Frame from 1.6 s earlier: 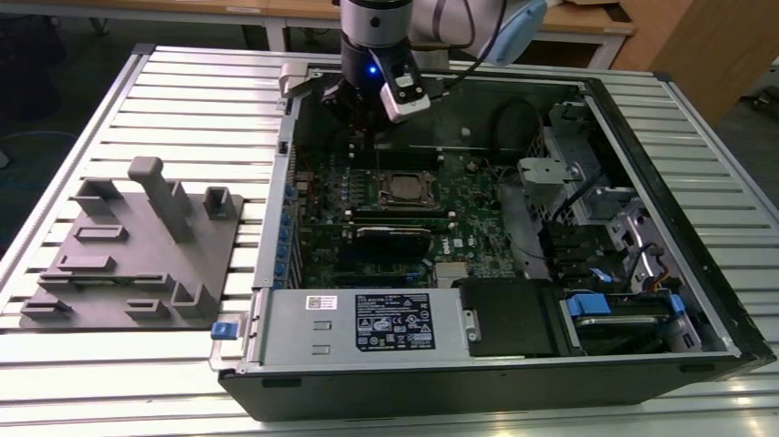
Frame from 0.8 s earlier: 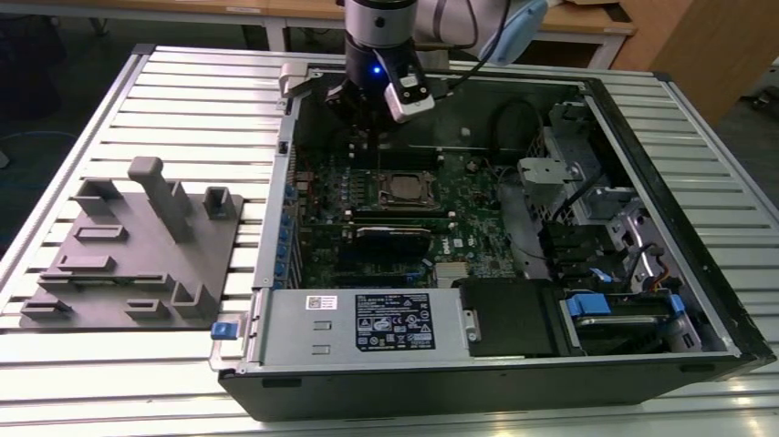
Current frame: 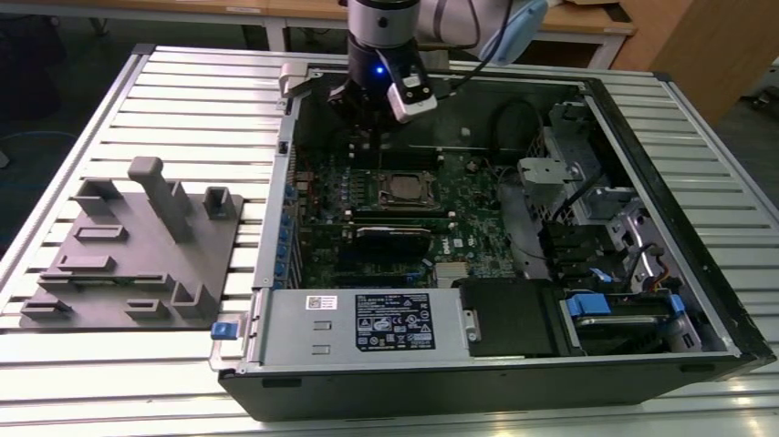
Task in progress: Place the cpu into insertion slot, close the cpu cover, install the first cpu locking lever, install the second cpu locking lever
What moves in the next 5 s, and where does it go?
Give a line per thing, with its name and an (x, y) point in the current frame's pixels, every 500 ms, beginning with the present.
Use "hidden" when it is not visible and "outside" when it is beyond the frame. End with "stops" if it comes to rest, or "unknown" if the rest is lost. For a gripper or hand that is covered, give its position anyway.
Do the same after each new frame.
metal cpu locking lever: (381, 155) (392, 159) (399, 161) stops

